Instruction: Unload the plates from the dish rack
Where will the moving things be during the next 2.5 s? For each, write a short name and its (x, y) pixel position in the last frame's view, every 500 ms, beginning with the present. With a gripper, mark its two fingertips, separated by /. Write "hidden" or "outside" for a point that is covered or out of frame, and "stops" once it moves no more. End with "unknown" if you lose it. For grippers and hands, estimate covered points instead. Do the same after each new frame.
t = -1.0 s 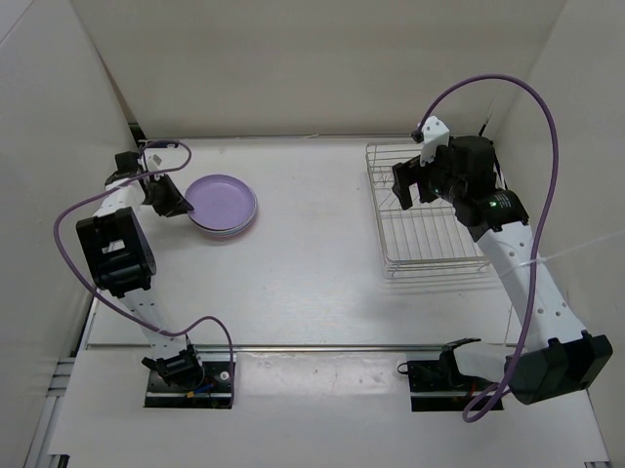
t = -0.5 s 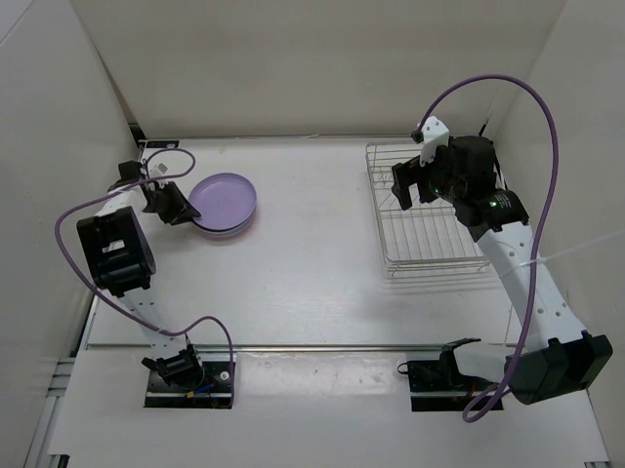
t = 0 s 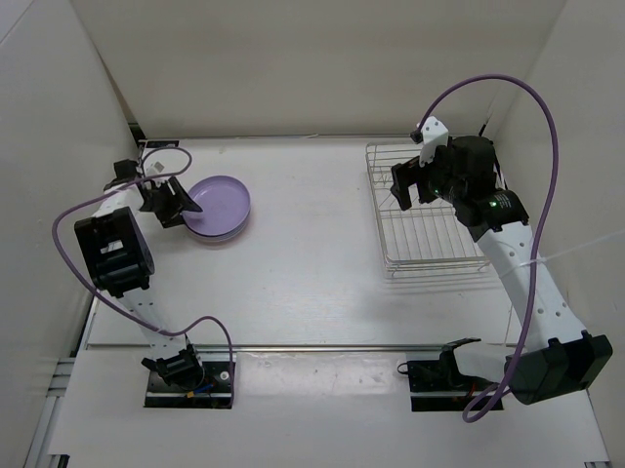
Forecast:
robot's left gripper: (188, 221)/(200, 210) (182, 204)/(197, 192) (186, 217)/(207, 203) (173, 204)/(198, 192) (143, 225)/(170, 212) (125, 227)/(155, 215)
robot's right gripper: (392, 188)/(424, 171) (392, 188)/(424, 170) (394, 187)/(426, 170) (395, 190)/(427, 172) (426, 183)/(461, 176) (483, 206)/(521, 214)

